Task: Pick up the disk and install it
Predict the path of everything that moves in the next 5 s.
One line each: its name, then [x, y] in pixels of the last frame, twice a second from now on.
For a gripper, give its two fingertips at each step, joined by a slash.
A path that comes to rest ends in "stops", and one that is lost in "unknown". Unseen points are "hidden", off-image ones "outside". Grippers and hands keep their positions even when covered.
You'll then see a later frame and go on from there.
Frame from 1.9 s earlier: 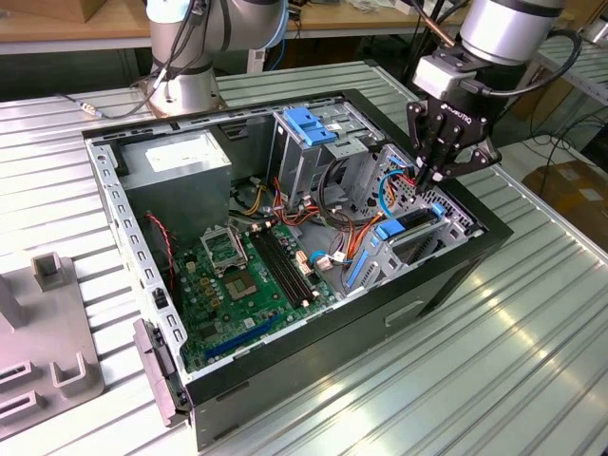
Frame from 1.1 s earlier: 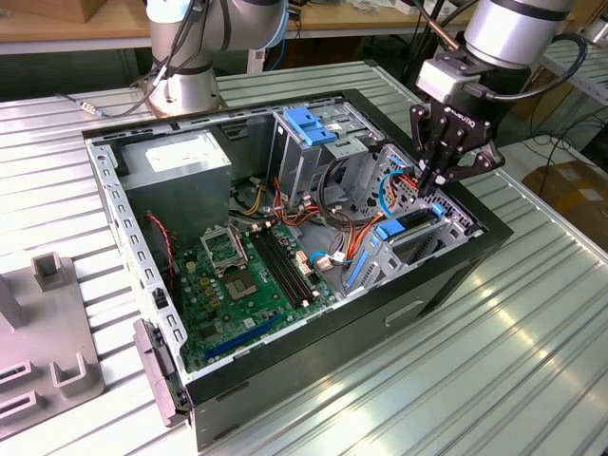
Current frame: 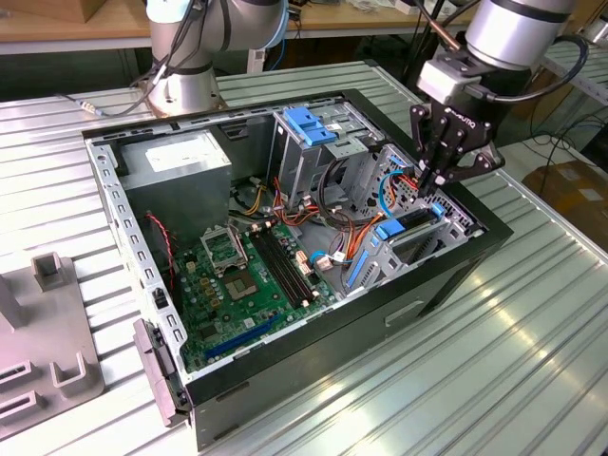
black SATA power connector: [422, 195] [421, 196] [420, 198] [420, 200] [419, 201] [419, 204] [420, 206] stops
gripper: [425, 185]/[429, 188] [424, 186]/[428, 189] [425, 189]/[429, 192] [424, 190]/[428, 193] [423, 192]/[426, 195] [422, 194]/[426, 197] [424, 198]/[428, 201] stops

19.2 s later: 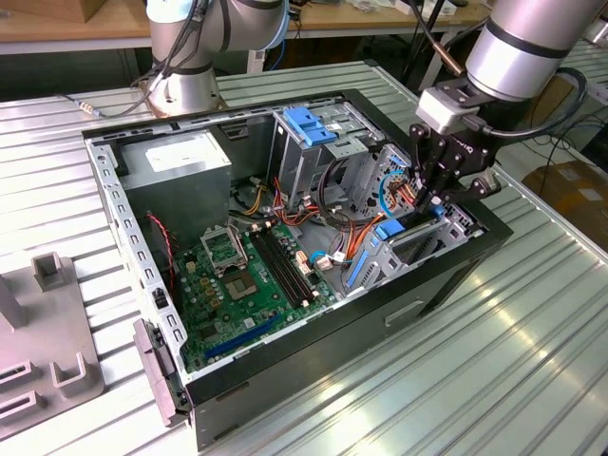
gripper: [423, 203]/[427, 206] [422, 205]/[426, 208] [422, 205]/[426, 208] [423, 199]/[430, 206] [427, 202]/[427, 202] [427, 202]/[427, 202] [427, 202]/[427, 202] [427, 202]/[427, 202] [427, 202]/[427, 202] [428, 201]/[428, 201] [433, 193]/[433, 193]

